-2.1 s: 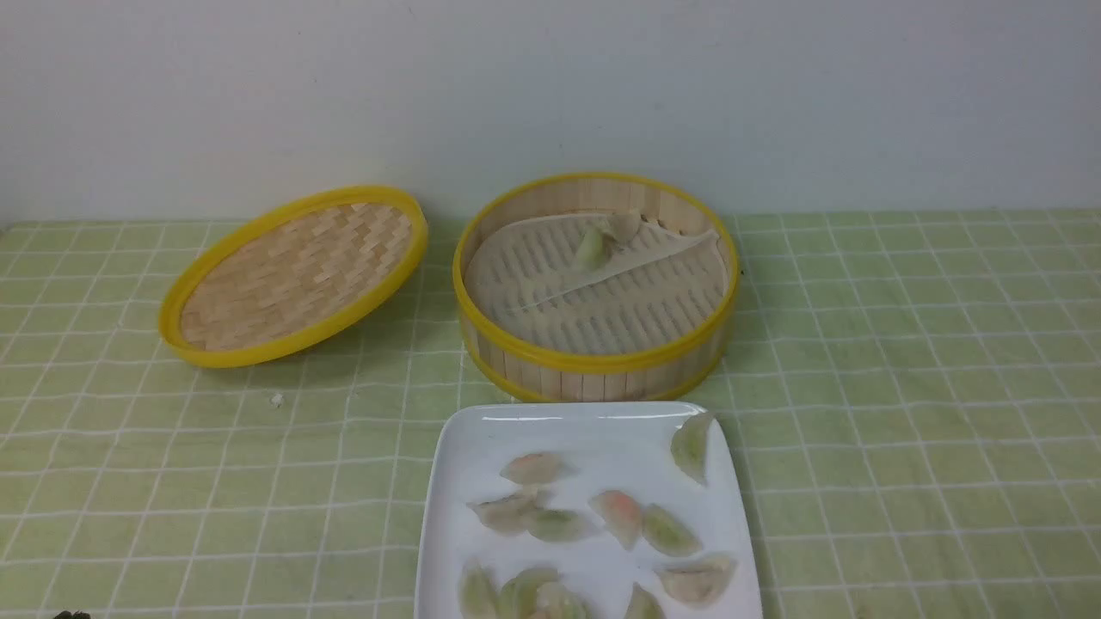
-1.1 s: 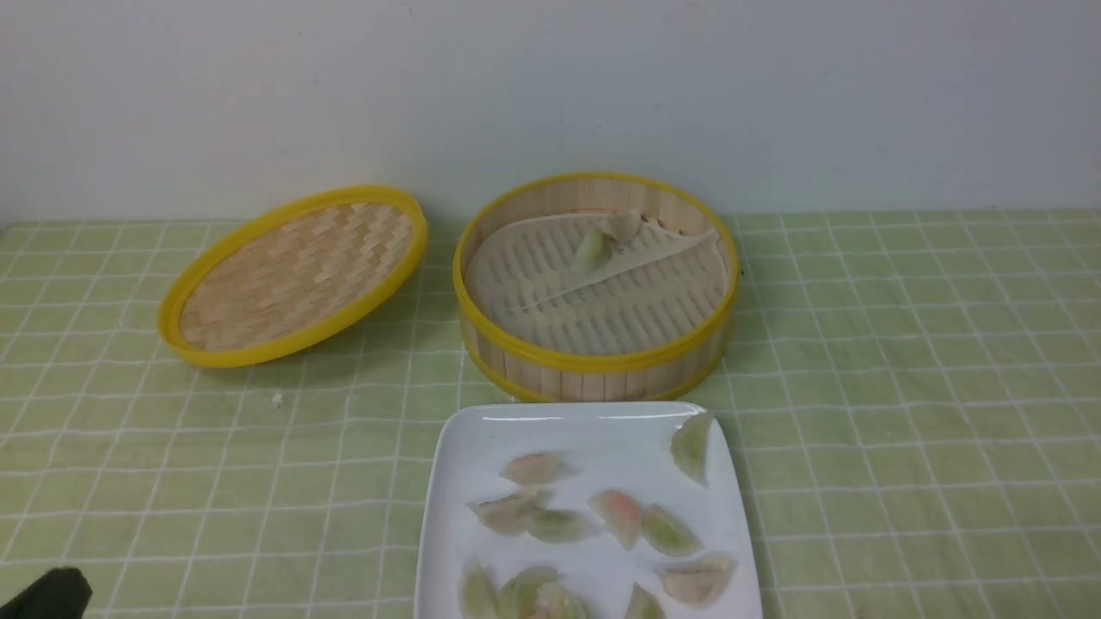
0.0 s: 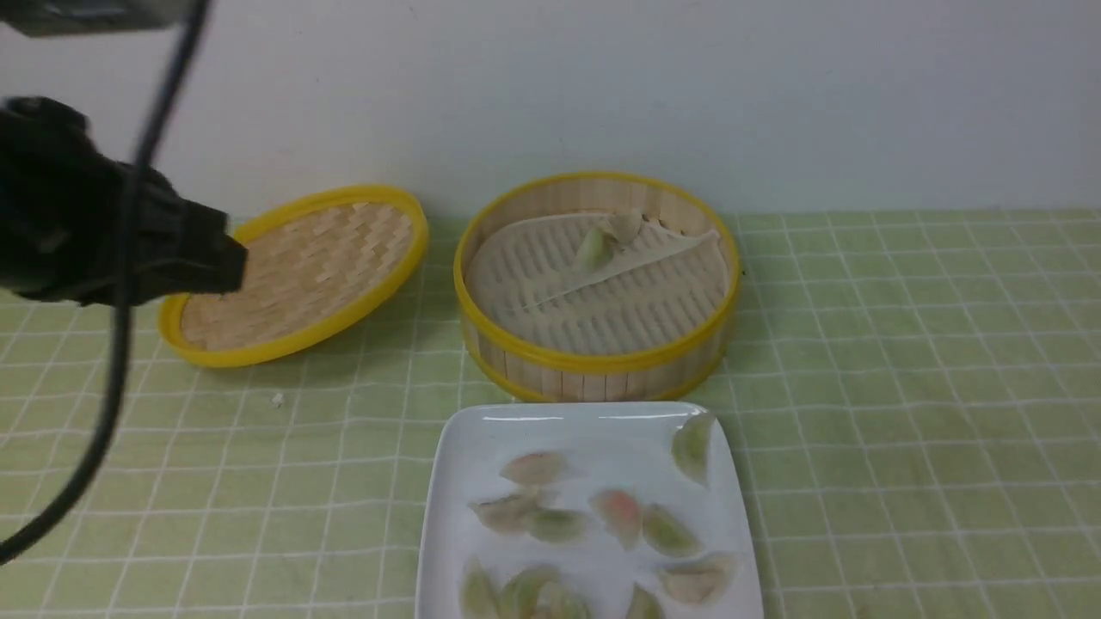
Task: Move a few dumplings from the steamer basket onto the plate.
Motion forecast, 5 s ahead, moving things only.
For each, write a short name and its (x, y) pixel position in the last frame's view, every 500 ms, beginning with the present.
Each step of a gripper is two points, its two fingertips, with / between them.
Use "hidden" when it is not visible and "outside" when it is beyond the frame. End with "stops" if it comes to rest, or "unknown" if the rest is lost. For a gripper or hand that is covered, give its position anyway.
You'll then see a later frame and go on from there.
robot's left gripper: (234, 264)/(234, 264) (500, 257)/(500, 257) (591, 223)/(591, 223) (563, 243)/(585, 258) (567, 260)/(596, 290) (572, 281)/(573, 281) (555, 235)/(555, 235) (544, 231)/(590, 253) (526, 235)/(568, 252) (546, 245)/(584, 264) (555, 251)/(572, 262)

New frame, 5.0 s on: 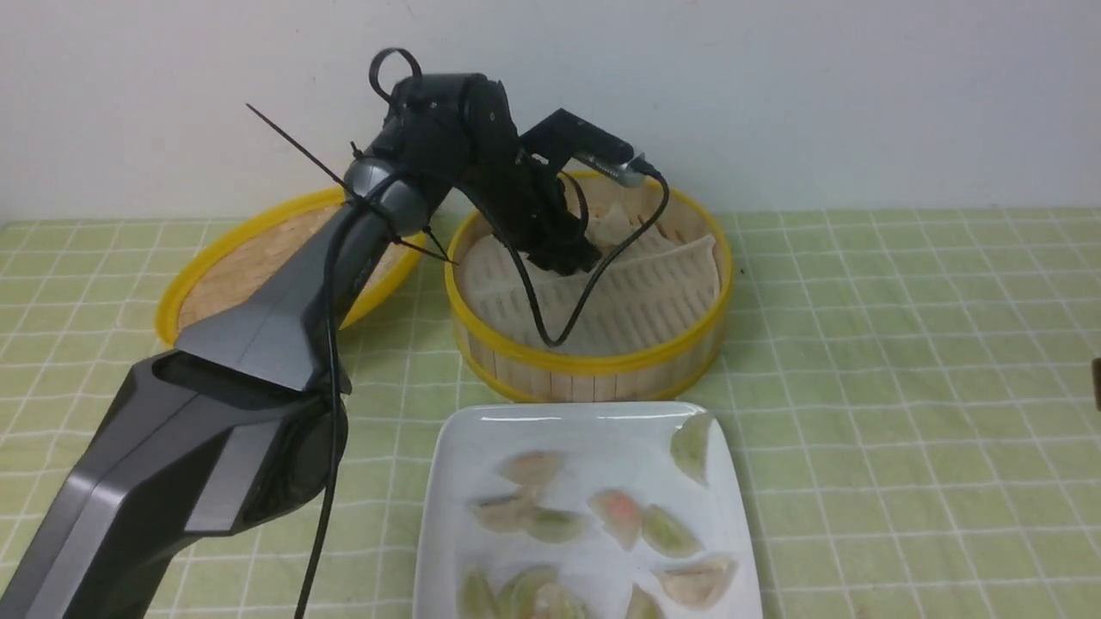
green dumpling: hidden (526, 53) hidden hidden (595, 478) stops
pale white dumpling: (616, 227) (616, 227) (616, 227) hidden hidden (616, 227) (616, 227) hidden hidden (612, 213) (611, 186)
robot's left gripper: (555, 251)/(572, 262) (526, 41)/(551, 49) (448, 398)/(473, 409) (555, 443)/(584, 461) (512, 384)/(540, 398) (298, 332)/(298, 332) outside outside outside outside outside
robot's right gripper: outside outside outside outside (956, 143)/(956, 143) (736, 115)/(736, 115) (655, 220)/(657, 220) (605, 241)/(629, 224) (588, 248)/(618, 228) (611, 235)/(612, 235) (615, 182)/(616, 182)

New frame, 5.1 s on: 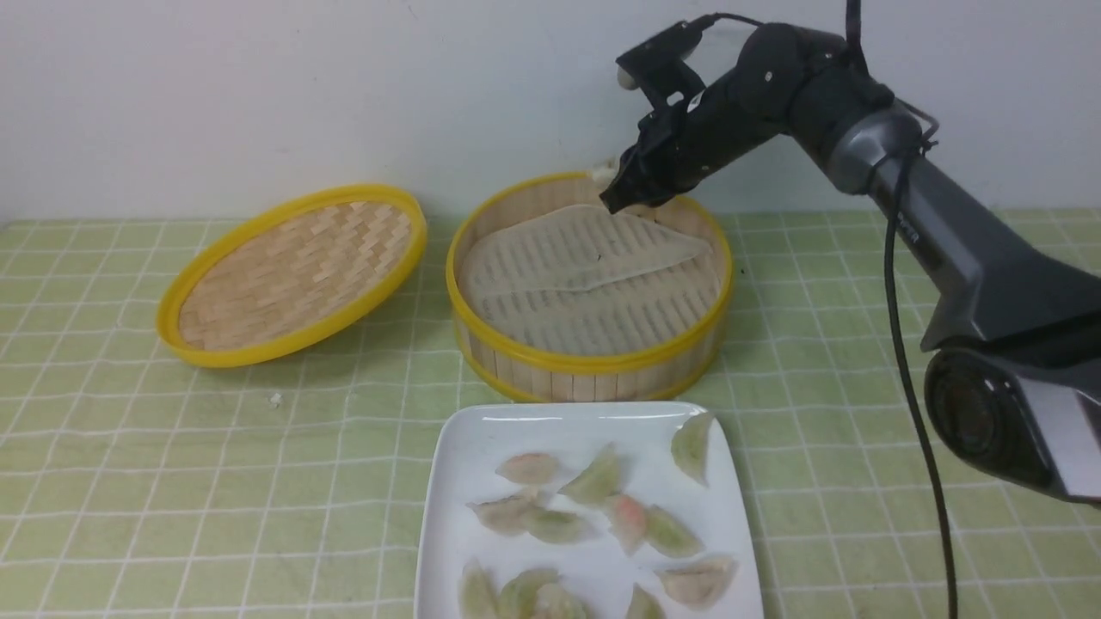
pale white dumpling: (611, 179) (631, 273) (642, 293) hidden hidden (700, 257) (653, 484) (640, 480) stops
robot's right gripper: (616, 195)/(616, 195) (626, 132)/(627, 132) (647, 217)/(651, 214) (620, 280)/(654, 254) (637, 278)/(652, 269) (676, 268)/(695, 261) (622, 467)/(669, 453) (723, 198)/(749, 191) outside outside outside

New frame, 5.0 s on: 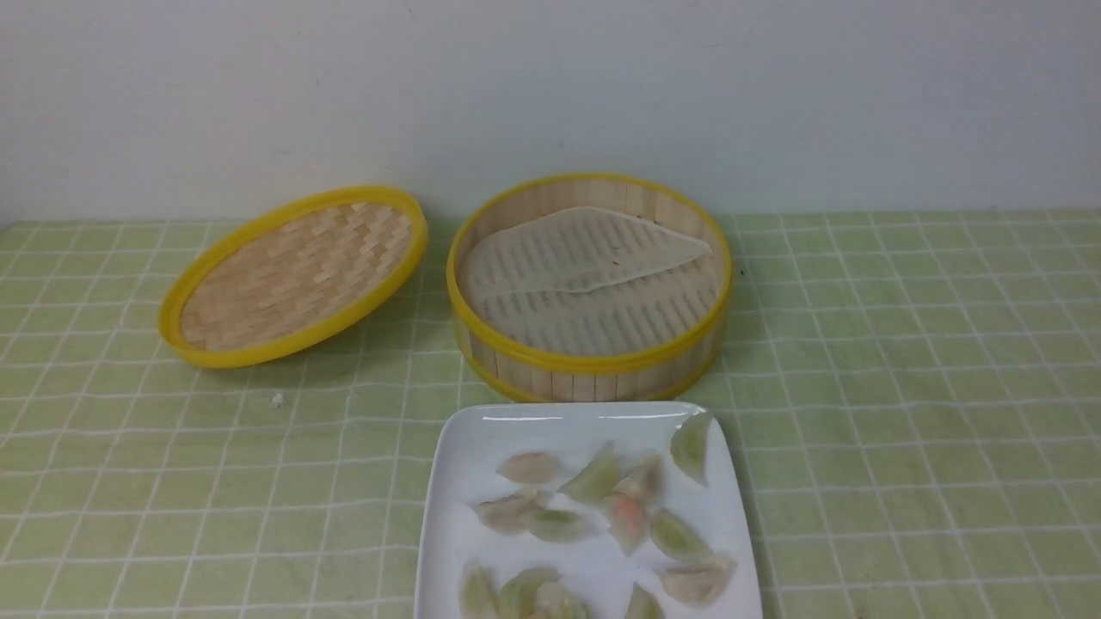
robot's left gripper: outside outside (27, 529)/(27, 529) outside stops

